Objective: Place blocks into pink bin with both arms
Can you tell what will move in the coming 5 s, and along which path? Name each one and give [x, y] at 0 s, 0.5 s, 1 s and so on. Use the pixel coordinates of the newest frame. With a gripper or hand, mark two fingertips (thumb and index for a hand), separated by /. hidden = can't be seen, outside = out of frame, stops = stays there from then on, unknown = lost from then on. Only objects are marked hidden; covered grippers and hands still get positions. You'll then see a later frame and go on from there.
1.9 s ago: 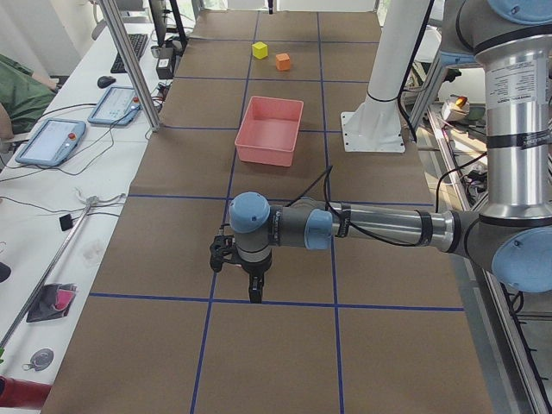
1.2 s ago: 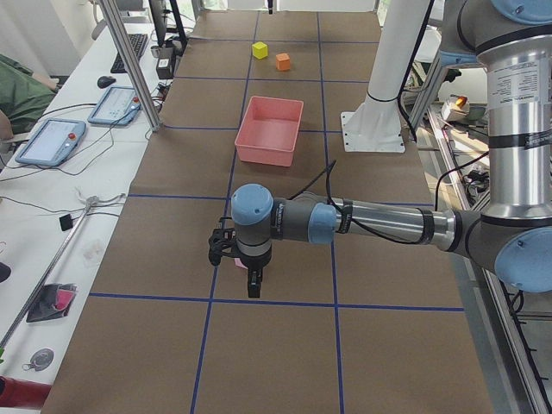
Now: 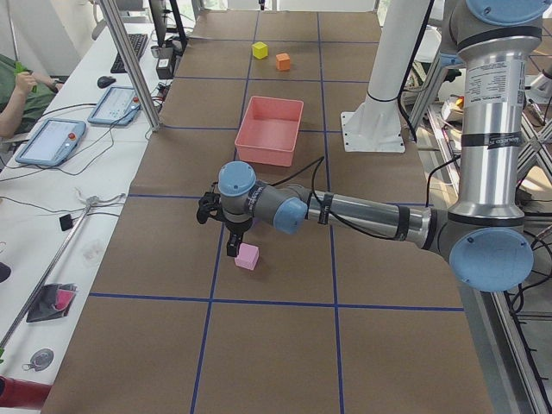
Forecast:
pink block: [247, 256] [247, 256] [247, 256] [247, 256] [247, 256] [247, 256] [248, 253] [249, 247] [249, 217] [248, 179] [247, 142]
human hand on the left: [28, 73]/[36, 82] [41, 81]/[48, 89] [34, 78]/[41, 85] [26, 74]/[32, 79] [17, 70]/[23, 76] [7, 68]/[12, 75] [3, 66]/[9, 73] stops
human hand on the right: [56, 85]/[60, 89] [49, 64]/[52, 73] [36, 51]/[36, 57] [22, 38]/[19, 42] [12, 34]/[8, 36] [6, 39]/[2, 39] [3, 38]/[0, 37] stops
robot's left gripper: [235, 253]/[244, 227] [239, 254]/[248, 231] [241, 261]/[249, 239] [246, 256]/[253, 235] [246, 261]/[254, 240] [244, 265]/[253, 244] [241, 266]/[249, 246] [245, 252]/[250, 238] [242, 202]/[245, 188] [244, 154]/[245, 142] [247, 139]/[248, 127]
robot's right gripper: [263, 9]/[261, 3] [264, 10]/[262, 5] [264, 11]/[262, 6] [264, 11]/[262, 6] [264, 11]/[262, 6] [264, 11]/[262, 6] [263, 11]/[262, 6] [262, 10]/[260, 6] [258, 18]/[257, 13] [257, 42]/[251, 35] [258, 48]/[250, 41]

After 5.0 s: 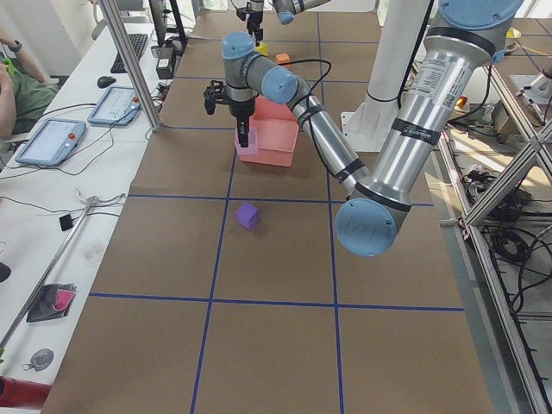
pink block: [247, 142] [251, 130] [252, 129] [253, 128] [256, 123] [262, 115] [274, 109] [278, 114] [276, 122] stops
yellow block: [260, 50] hidden hidden hidden hidden hidden [250, 24] [251, 22] [253, 24] [258, 34] [270, 54]
robot's left gripper: [247, 139]/[247, 127] [251, 136]/[251, 124] [251, 135]/[251, 123] [251, 134]/[251, 123] [253, 129]/[252, 118] [274, 114]/[273, 104] [283, 107]/[282, 99] [276, 111]/[275, 101] [272, 104]/[272, 89] [254, 124]/[259, 109] [239, 164]/[250, 149]
robot's right gripper: [258, 48]/[250, 41] [261, 48]/[252, 41] [262, 49]/[253, 42] [263, 51]/[255, 45] [261, 50]/[256, 47] [254, 38]/[249, 35] [250, 28]/[246, 25] [252, 20]/[248, 18] [255, 23]/[252, 21] [262, 42]/[261, 40] [271, 62]/[272, 59]

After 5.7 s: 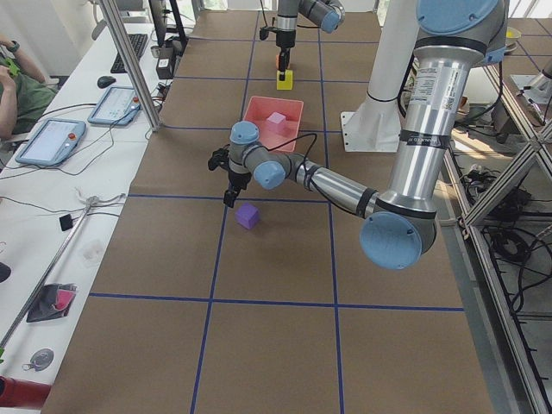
purple block: [247, 216] [247, 216] [247, 216] [247, 216] [247, 216] [247, 216] [249, 216] [252, 196] [254, 173] [256, 152] [255, 138]
yellow block: [285, 80] [285, 87] [286, 94] [286, 98] [285, 102] [284, 104] [282, 108] [279, 118] [276, 131] [274, 138] [274, 138]
human hand on the left: [5, 66]/[10, 72] [6, 65]/[12, 72] [7, 64]/[14, 71] [6, 63]/[11, 70] [2, 64]/[5, 70] [2, 64]/[5, 70] [2, 65]/[7, 71] [11, 67]/[16, 72] [21, 69]/[28, 73] [27, 70]/[36, 75] [28, 72]/[37, 76]
human hand on the right: outside outside [9, 27]/[3, 30] [19, 31]/[17, 32] [36, 39]/[41, 35] [37, 40]/[42, 35] [36, 39]/[42, 35] [27, 41]/[28, 37] [15, 43]/[12, 39] [8, 45]/[2, 41] [7, 45]/[1, 41]
robot's left gripper: [231, 205]/[243, 189] [232, 210]/[243, 193] [233, 213]/[244, 196] [235, 215]/[244, 198] [238, 217]/[247, 200] [243, 219]/[252, 202] [247, 221]/[255, 204] [252, 219]/[258, 207] [259, 200]/[264, 188] [257, 138]/[260, 127] [269, 108]/[270, 98]
robot's right gripper: [281, 80]/[283, 76] [283, 90]/[285, 85] [283, 96]/[285, 91] [283, 101]/[285, 95] [282, 103]/[284, 97] [280, 106]/[282, 99] [278, 110]/[280, 104] [275, 117]/[277, 110] [274, 115]/[277, 107] [272, 103]/[275, 94] [277, 72]/[275, 62]

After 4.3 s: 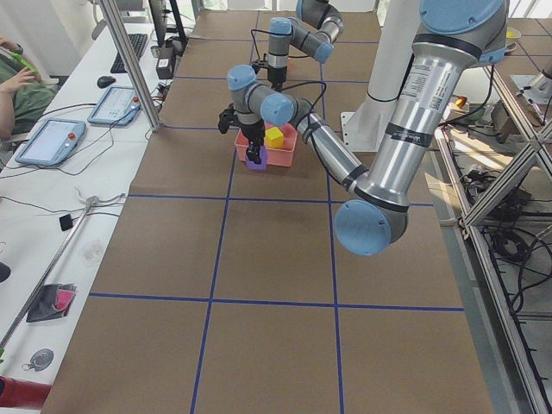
purple block: [256, 158] [256, 143] [255, 129] [254, 115] [251, 124] [253, 142] stops
human hand on the right: [8, 45]/[2, 41] [7, 45]/[1, 41] [7, 45]/[1, 41] [6, 45]/[1, 41] [4, 43]/[0, 41] [4, 42]/[0, 40] [4, 43]/[0, 40] [4, 43]/[0, 41] [11, 51]/[7, 49] [18, 59]/[13, 57] [25, 68]/[20, 65]
robot's left gripper: [258, 164]/[262, 152] [266, 110]/[267, 100] [264, 114]/[264, 104] [257, 121]/[258, 111] [254, 123]/[255, 111] [251, 123]/[253, 108] stops
robot's right gripper: [272, 112]/[276, 103] [275, 84]/[276, 74] [277, 59]/[273, 49] [279, 51]/[273, 41] [280, 55]/[275, 46] [280, 56]/[275, 48] [280, 58]/[275, 49] [282, 61]/[277, 52] [283, 62]/[278, 54] [284, 63]/[279, 55] [284, 63]/[280, 58]

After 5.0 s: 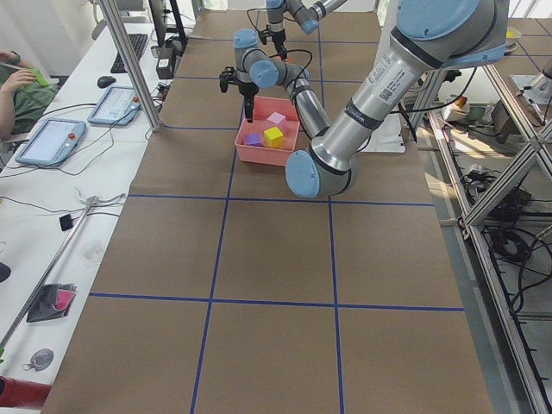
orange block: [283, 61] [274, 54] [267, 52] [264, 67] [266, 98] [267, 116] hidden hidden hidden [254, 129] [254, 129]
human hand on the left: [28, 71]/[37, 77] [30, 75]/[39, 82] [30, 78]/[39, 85] [29, 79]/[38, 85] [26, 79]/[35, 85] [25, 78]/[34, 85] [26, 78]/[34, 85] [19, 75]/[26, 82] [11, 71]/[17, 80] [5, 68]/[10, 77] [9, 69]/[15, 76]
human hand on the right: [25, 67]/[20, 65] [32, 75]/[34, 76] [37, 80]/[43, 84] [38, 80]/[43, 84] [37, 80]/[43, 84] [29, 73]/[31, 76] [9, 60]/[5, 58] [9, 49]/[5, 45] [14, 38]/[12, 34] [18, 29]/[17, 24] [15, 28]/[12, 24]
robot's left gripper: [250, 123]/[252, 107] [244, 125]/[247, 109] [229, 157]/[237, 141] [217, 182]/[229, 164] [216, 190]/[228, 171] [217, 197]/[229, 179] [213, 210]/[225, 190] [216, 229]/[226, 208] [229, 272]/[239, 246] [246, 299]/[254, 269] [250, 304]/[258, 273]
robot's right gripper: [284, 64]/[280, 58] [278, 53]/[275, 50] [261, 50]/[261, 47] [268, 83]/[268, 77] [265, 106]/[266, 100] [264, 105]/[266, 95] [262, 66]/[262, 57] [259, 27]/[257, 17] [256, 17]/[256, 8] [270, 9]/[269, 1] [272, 6]/outside

